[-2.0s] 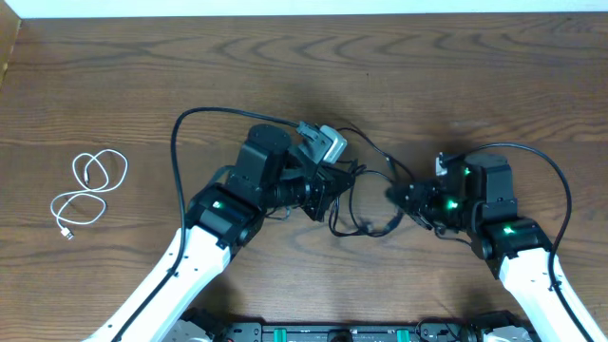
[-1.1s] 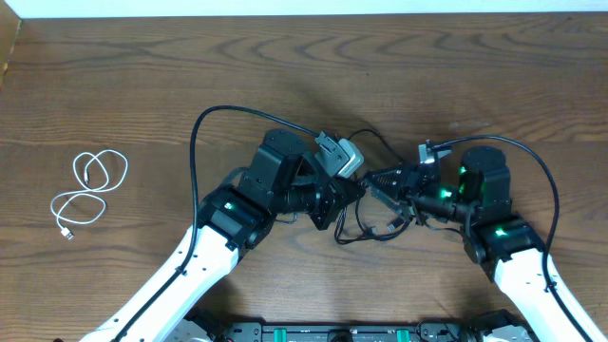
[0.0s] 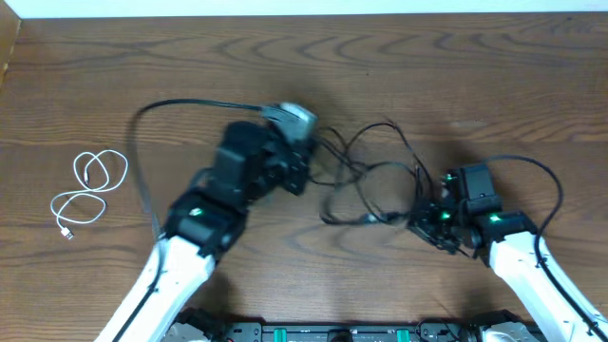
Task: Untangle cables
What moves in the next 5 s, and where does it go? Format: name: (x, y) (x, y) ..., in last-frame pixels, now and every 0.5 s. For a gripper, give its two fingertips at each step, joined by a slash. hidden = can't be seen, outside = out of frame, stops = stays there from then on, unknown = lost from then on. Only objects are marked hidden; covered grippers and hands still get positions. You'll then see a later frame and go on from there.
long black cable: (347, 178) (299, 160) (321, 181) (328, 188) (333, 186) (319, 172) (293, 162) (259, 158) (222, 161) (195, 159) (234, 146)
short black cable: (382, 174) (346, 160) (357, 175) (361, 177) (366, 169) (395, 163) (432, 173) (450, 182) (461, 195) (465, 208) (430, 225)
robot's left gripper: (312, 139)/(313, 140) (289, 126)/(291, 127) (329, 177)/(329, 179) (330, 183)/(331, 185) (331, 186)/(331, 188) (323, 182)/(324, 183) (249, 153)/(250, 153) (188, 137)/(190, 136) (115, 134)/(115, 133) (94, 115)/(95, 114) (214, 80)/(215, 79)
robot's right gripper: (410, 223)/(410, 223) (421, 214)/(423, 216) (382, 159)/(398, 173) (335, 140)/(347, 151) (342, 126)/(342, 126) (475, 97)/(475, 97) (585, 133)/(585, 133) (592, 158)/(592, 158) (599, 193)/(599, 193) (591, 193)/(591, 193) (520, 169)/(520, 169)

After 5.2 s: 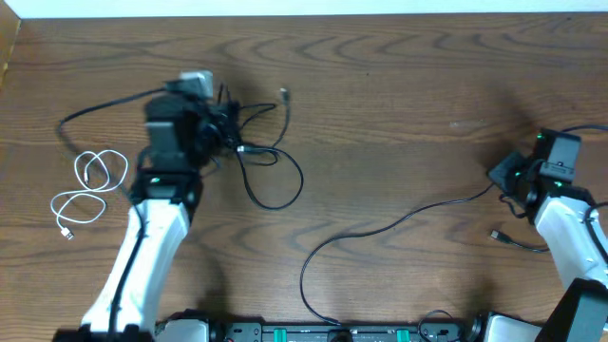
long black cable: (255, 145) (258, 152) (258, 152) (249, 149) (214, 131) (185, 115) (167, 105) (149, 95) stops
short black cable: (413, 235) (407, 239) (405, 241) (405, 241) (405, 242) (405, 243) (405, 244) (405, 245) (408, 238) stops
robot's left gripper: (235, 105)/(237, 105) (258, 148)/(264, 147) (239, 153)/(269, 143) (255, 143)/(264, 141) (235, 120)/(236, 119) (135, 68)/(137, 66) (135, 67)/(140, 63) (120, 100)/(153, 75) (117, 80)/(152, 49) (203, 124)/(209, 119) (213, 140)/(214, 139)
robot's right gripper: (503, 170)/(503, 170) (488, 188)/(488, 188) (487, 193)/(487, 193) (487, 194)/(487, 194) (487, 194)/(487, 194) (487, 196)/(487, 196) (485, 202)/(485, 202) (485, 203)/(485, 204) (481, 204)/(487, 209) stops

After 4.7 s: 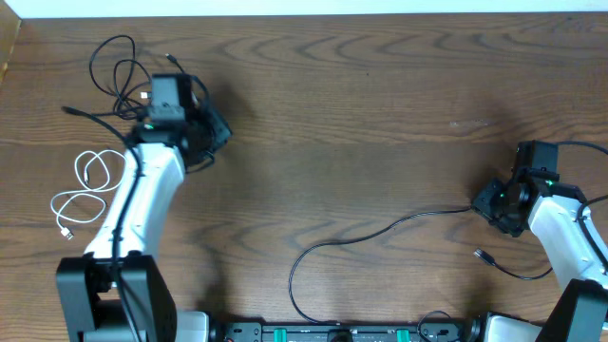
long black cable: (147, 95) (147, 95) (142, 90) (127, 77) (123, 74) stops
robot's left gripper: (219, 134)/(220, 133) (213, 141)/(214, 139) (207, 139)/(208, 138) (166, 118)/(167, 117) (153, 86)/(154, 85) (202, 63)/(203, 63) (267, 115)/(272, 114) (319, 151)/(342, 148) (320, 167)/(357, 166) (375, 187)/(403, 221) (413, 200)/(431, 239)
robot's right gripper: (478, 204)/(490, 213) (478, 203)/(490, 213) (478, 203)/(490, 213) (479, 203)/(489, 211) (479, 204)/(488, 211) (477, 201)/(485, 208) (485, 213)/(490, 216) (473, 232)/(502, 252) (493, 220)/(533, 255) (515, 214)/(559, 251) (510, 226)/(554, 265)

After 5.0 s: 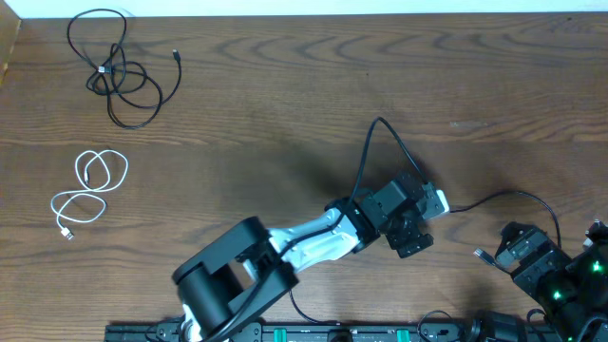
short black cable: (416, 236) (415, 234) (415, 234) (410, 226) (366, 147) (350, 143) (314, 136) (238, 125) (228, 149) (256, 144) (279, 163)
robot's left gripper: (413, 200)/(431, 239) (416, 207)/(417, 209) (412, 200)/(430, 232) (408, 192)/(409, 193) (337, 102)/(339, 103) (316, 106)/(318, 106) (261, 117)/(262, 116) (210, 95)/(211, 94) (215, 90)/(217, 89) (250, 101)/(252, 99) (257, 126)/(259, 124)
robot's right gripper: (510, 226)/(554, 265) (509, 228)/(553, 266) (509, 229)/(553, 267) (505, 234)/(548, 272) (498, 236)/(541, 274) (491, 238)/(532, 275) (488, 233)/(526, 270) (477, 220)/(510, 256) (463, 226)/(494, 261) stops

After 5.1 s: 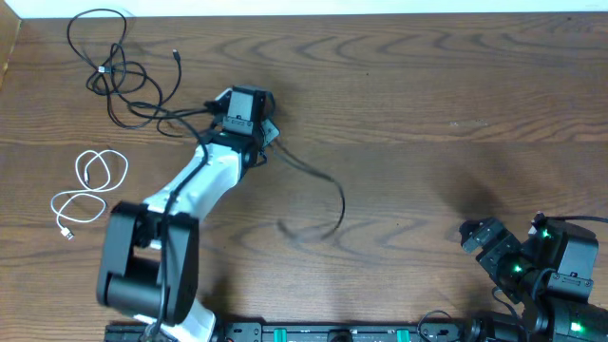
short black cable: (283, 166) (271, 162) (241, 145) (218, 171) (227, 146) (232, 128) (221, 138) (196, 161) (188, 169) stops
robot's left gripper: (255, 131)/(257, 129) (249, 113)/(250, 112) (218, 102)/(220, 102) (171, 98)/(173, 98) (212, 77)/(214, 76) (212, 102)/(236, 99) (167, 115)/(200, 102) (156, 135)/(196, 111) (166, 109)/(206, 78) (130, 105)/(171, 69) (123, 138)/(166, 103)
robot's right gripper: (465, 225)/(496, 260) (467, 221)/(497, 256) (469, 221)/(500, 256) (469, 222)/(500, 257) (468, 224)/(499, 259) (470, 217)/(501, 252) (473, 211)/(504, 246) (478, 206)/(507, 241) stops

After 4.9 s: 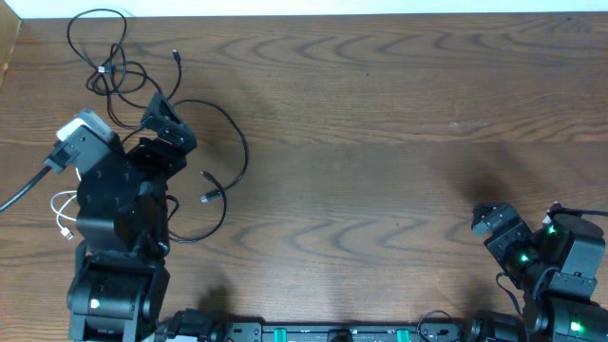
robot's left gripper: (120, 134)/(163, 98) (130, 152)/(174, 116) (133, 163)/(177, 128) (134, 171)/(179, 136) stops
robot's right gripper: (480, 206)/(508, 243) (480, 207)/(508, 243) (491, 215)/(519, 245) (487, 231)/(517, 256) (468, 255)/(502, 279) (467, 249)/(508, 265) (448, 198)/(504, 181) (442, 193)/(496, 178) (449, 193)/(501, 188) (453, 192)/(506, 189) (454, 192)/(506, 189)

